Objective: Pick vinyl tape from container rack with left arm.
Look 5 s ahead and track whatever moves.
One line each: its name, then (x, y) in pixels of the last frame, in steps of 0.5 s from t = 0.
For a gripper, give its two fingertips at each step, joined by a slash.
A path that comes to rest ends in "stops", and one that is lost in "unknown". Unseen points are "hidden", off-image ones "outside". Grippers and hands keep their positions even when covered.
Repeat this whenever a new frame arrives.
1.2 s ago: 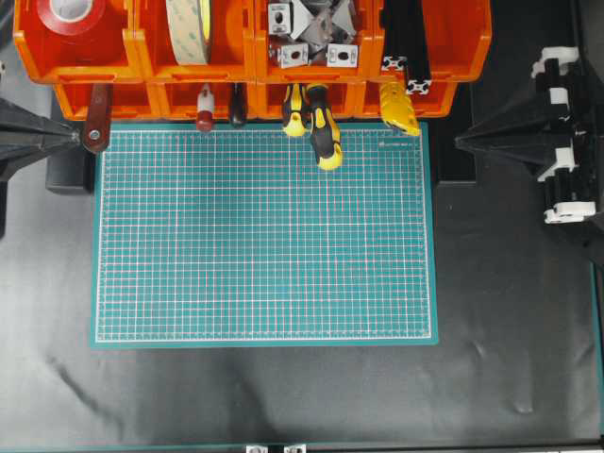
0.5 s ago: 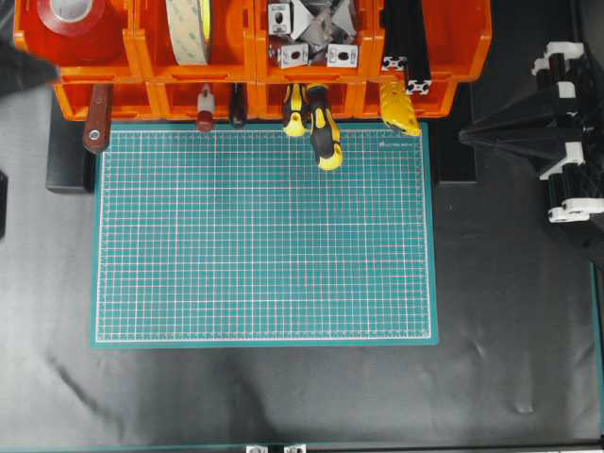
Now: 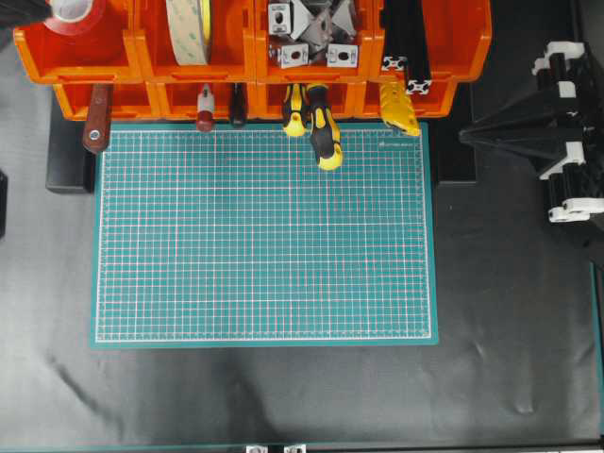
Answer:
red vinyl tape roll: (72, 8) (72, 8) (72, 8) (73, 10) (74, 11) hidden (136, 140) (238, 240) (251, 254) (256, 275) (260, 293)
robot's left gripper: (57, 12)/(58, 21) (72, 9)/(70, 31) outside/(80, 73) (88, 10)/(84, 83) (89, 23)/(87, 55) outside/(77, 13) (140, 161)/(133, 191) (237, 250)/(231, 272) (252, 263)/(247, 283) (255, 251)/(243, 294) (243, 232)/(230, 300)
robot's right gripper: (474, 136)/(473, 124) (475, 136)/(473, 123) (481, 134)/(480, 121) (481, 134)/(480, 121) (481, 135)/(480, 122) (483, 135)/(482, 122) (484, 136)/(483, 123) (490, 133)/(489, 120) stops

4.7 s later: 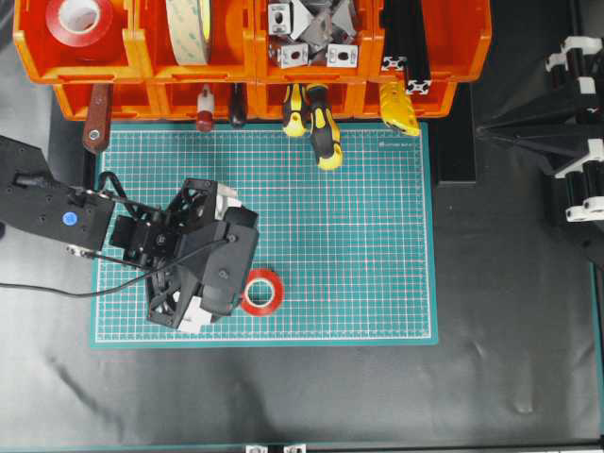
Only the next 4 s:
robot's left gripper: (258, 240)/(241, 305) (211, 217)/(196, 292) (52, 156)/(21, 246) outside outside outside outside stops
robot's right gripper: (495, 132)/(493, 119) (494, 133)/(492, 120) (494, 133)/(492, 119) (496, 132)/(494, 119) (496, 133)/(495, 120) (500, 133)/(498, 120) (506, 149)/(504, 135) (510, 152)/(508, 139) (496, 162)/(493, 149)

